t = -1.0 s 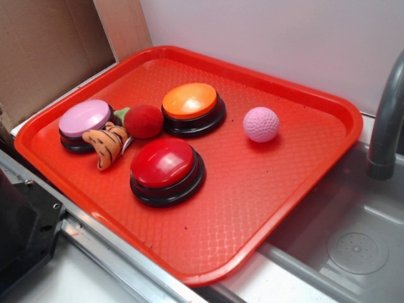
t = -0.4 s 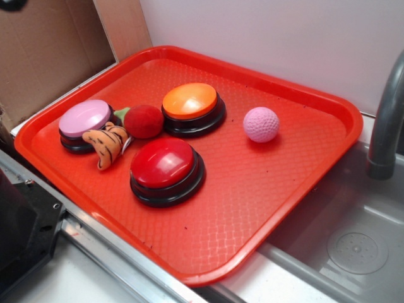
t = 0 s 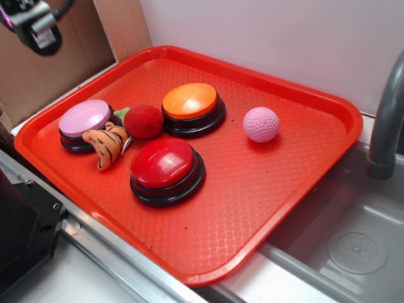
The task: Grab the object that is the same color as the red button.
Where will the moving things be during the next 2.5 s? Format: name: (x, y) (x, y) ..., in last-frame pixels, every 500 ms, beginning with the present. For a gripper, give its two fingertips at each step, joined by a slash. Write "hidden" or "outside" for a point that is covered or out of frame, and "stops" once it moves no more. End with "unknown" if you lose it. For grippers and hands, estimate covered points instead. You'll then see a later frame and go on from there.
robot's right gripper: (32, 33)/(56, 48) (87, 71)/(99, 89) (121, 99)/(132, 119) (135, 114)/(144, 136) (141, 122)/(147, 142) (144, 126)/(148, 142)

